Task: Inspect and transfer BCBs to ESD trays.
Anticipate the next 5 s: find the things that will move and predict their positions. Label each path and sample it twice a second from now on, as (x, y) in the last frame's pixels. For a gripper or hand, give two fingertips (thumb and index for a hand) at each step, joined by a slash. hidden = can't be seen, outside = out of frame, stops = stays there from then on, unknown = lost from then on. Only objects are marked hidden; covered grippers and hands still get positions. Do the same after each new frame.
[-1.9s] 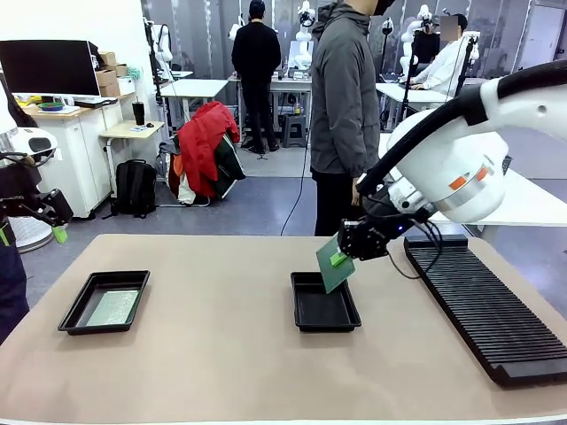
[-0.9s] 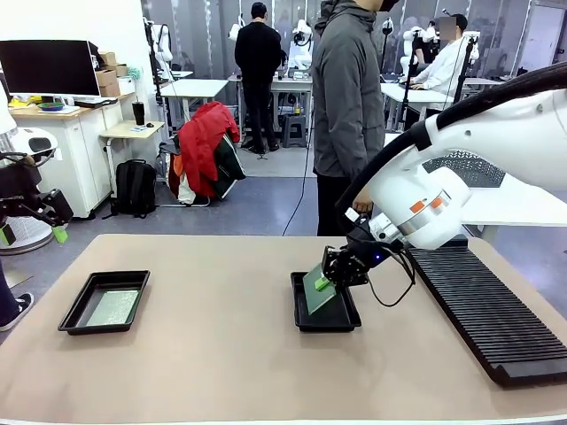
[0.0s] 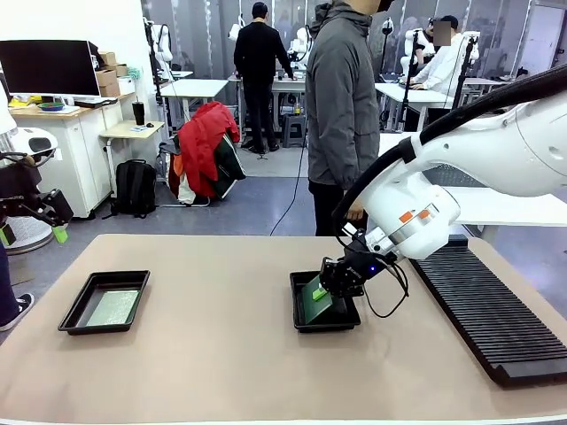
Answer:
human hand: (363, 214)/(358, 219) (369, 215)/(364, 220) (374, 212)/(369, 217) outside outside outside outside (366, 201)/(361, 205) (366, 205)/(362, 210) (366, 209)/(362, 214) (367, 213)/(362, 218)
robot's right gripper: (315, 299)/(314, 298) (315, 298)/(314, 298) (320, 301)/(312, 295) (339, 298)/(321, 288) (372, 285)/(335, 277) (379, 277)/(340, 270) stops

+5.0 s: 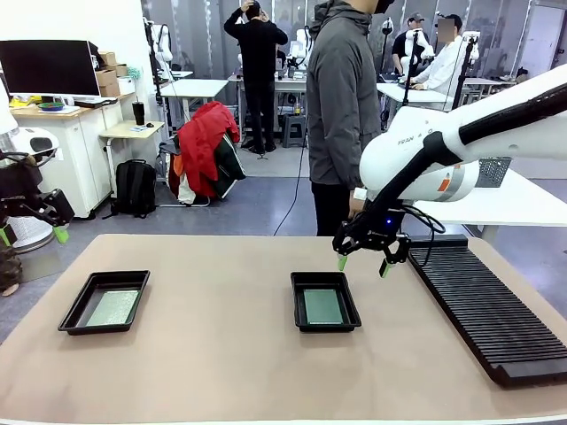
human hand: (367, 213)/(362, 218) (374, 214)/(369, 218) (375, 214)/(370, 219) (376, 210)/(372, 214) (377, 204)/(372, 208) (377, 199)/(372, 204) (373, 197)/(368, 201) (371, 196)/(367, 200) stops
robot's left gripper: (63, 241)/(17, 242) (107, 237)/(59, 239) (167, 241)/(119, 245) (223, 247)/(178, 251) (270, 255)/(228, 256) (295, 270)/(255, 270) (305, 283)/(266, 284) (307, 291)/(270, 291) (310, 297)/(274, 297) (310, 297)/(275, 298) (306, 300)/(280, 300)
robot's right gripper: (380, 276)/(341, 268) (395, 267)/(359, 254) (412, 265)/(382, 247) (427, 268)/(400, 249) stops

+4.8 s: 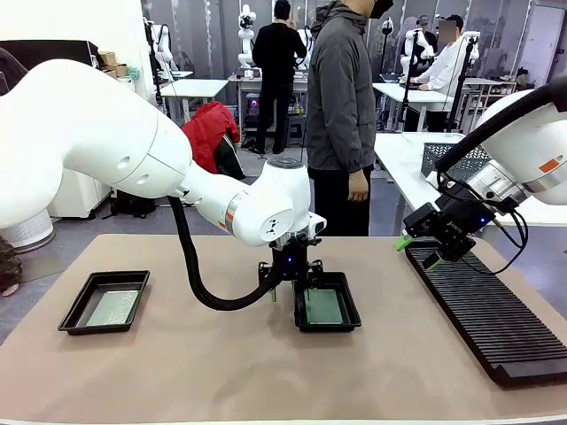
green circuit board: (323, 306) (323, 306) (323, 306) (323, 307) (324, 304) (323, 298) (310, 292) (269, 289) (224, 287) (197, 290) (192, 295)
black plastic tray: (324, 302) (325, 302) (325, 302) (325, 302) (325, 300) (322, 293) (309, 288) (266, 284) (220, 282) (194, 284) (188, 290)
human hand: (368, 197)/(363, 201) (369, 199)/(365, 204) (370, 202)/(366, 206) (374, 205)/(369, 209) (380, 208)/(375, 213) (383, 213)/(378, 217) (382, 215)/(377, 220) (380, 215)/(376, 220) (379, 216)/(374, 220) stops
robot's left gripper: (307, 299)/(278, 299) (304, 300)/(285, 299) (300, 301)/(291, 301) (298, 301)/(297, 301) (300, 297)/(299, 297) (297, 292)/(296, 292) (282, 287)/(281, 287) (243, 282)/(242, 283) (196, 280)/(195, 281) (170, 284)/(169, 285) (164, 294)/(163, 295)

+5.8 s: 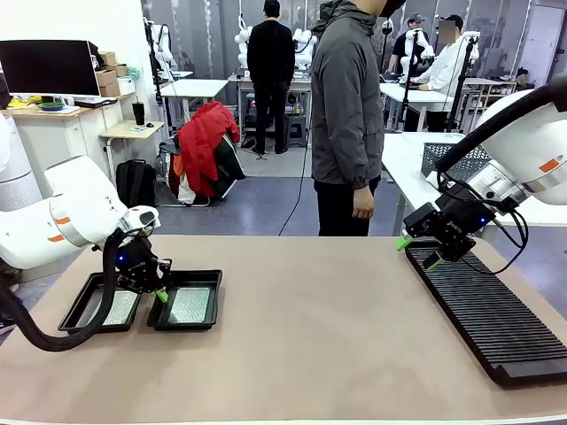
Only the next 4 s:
human hand: (373, 214)/(368, 219) (375, 206)/(370, 211) (373, 200)/(369, 205) (373, 197)/(369, 203) (366, 197)/(361, 203) stops
robot's left gripper: (164, 300)/(163, 300) (174, 295)/(158, 300) (176, 282)/(141, 288) (159, 268)/(116, 270) (153, 248)/(106, 250) (150, 237)/(103, 239) stops

